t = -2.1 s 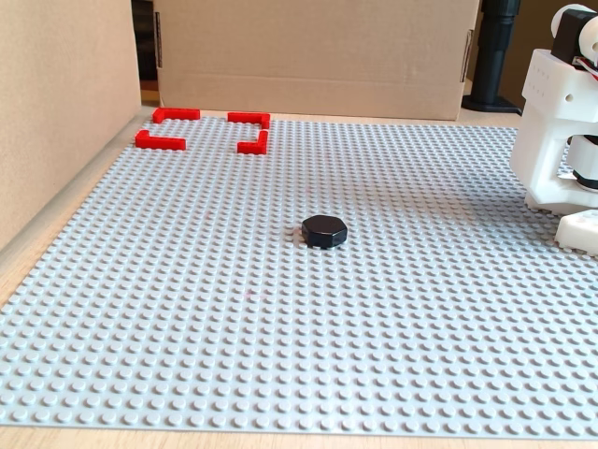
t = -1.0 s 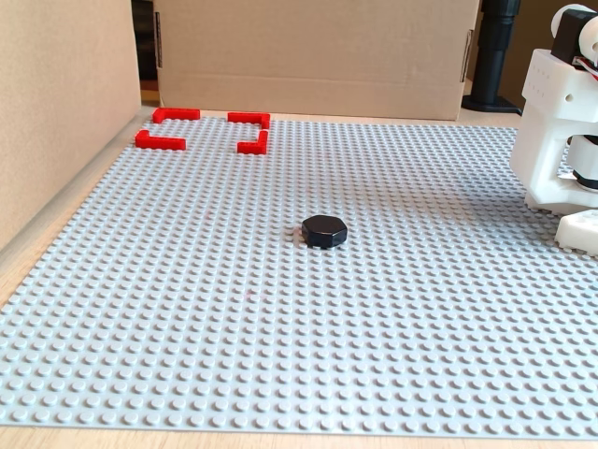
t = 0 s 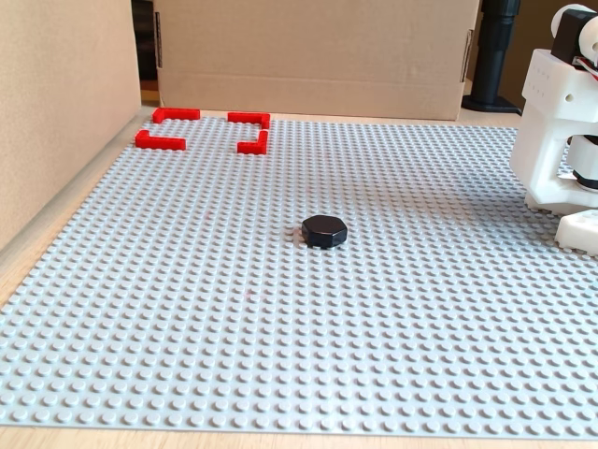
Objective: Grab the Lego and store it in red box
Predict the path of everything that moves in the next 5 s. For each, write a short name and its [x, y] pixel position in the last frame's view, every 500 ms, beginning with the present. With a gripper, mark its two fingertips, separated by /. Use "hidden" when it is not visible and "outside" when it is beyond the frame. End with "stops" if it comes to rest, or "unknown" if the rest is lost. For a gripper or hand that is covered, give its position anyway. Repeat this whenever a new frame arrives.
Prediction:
white robot gripper: outside outside outside outside outside [372, 119]/[349, 107] [354, 158]/[328, 139] [332, 211]/[304, 182] [338, 223]/[316, 191] [344, 249]/[320, 216] [344, 258]/[325, 231]

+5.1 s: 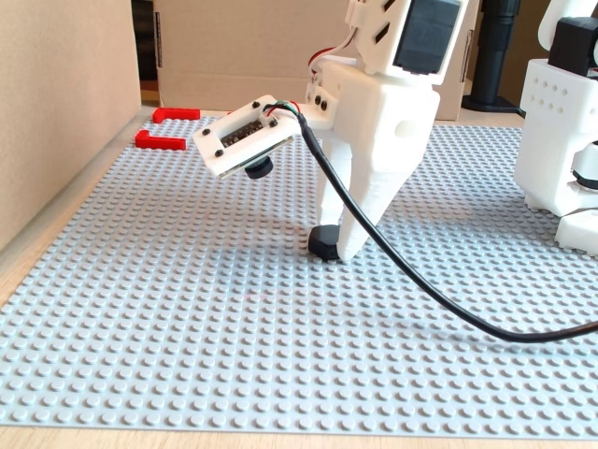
black hexagonal Lego piece: [331, 242] hidden hidden hidden hidden [237, 43] [233, 95] [234, 104] [233, 118] [231, 126] [231, 127]
white robot gripper: [344, 260]/[326, 234] outside outside outside outside [230, 52]/[247, 46] [226, 104]/[244, 97] [228, 109]/[248, 98] [229, 113]/[254, 96] [236, 106]/[253, 98] outside

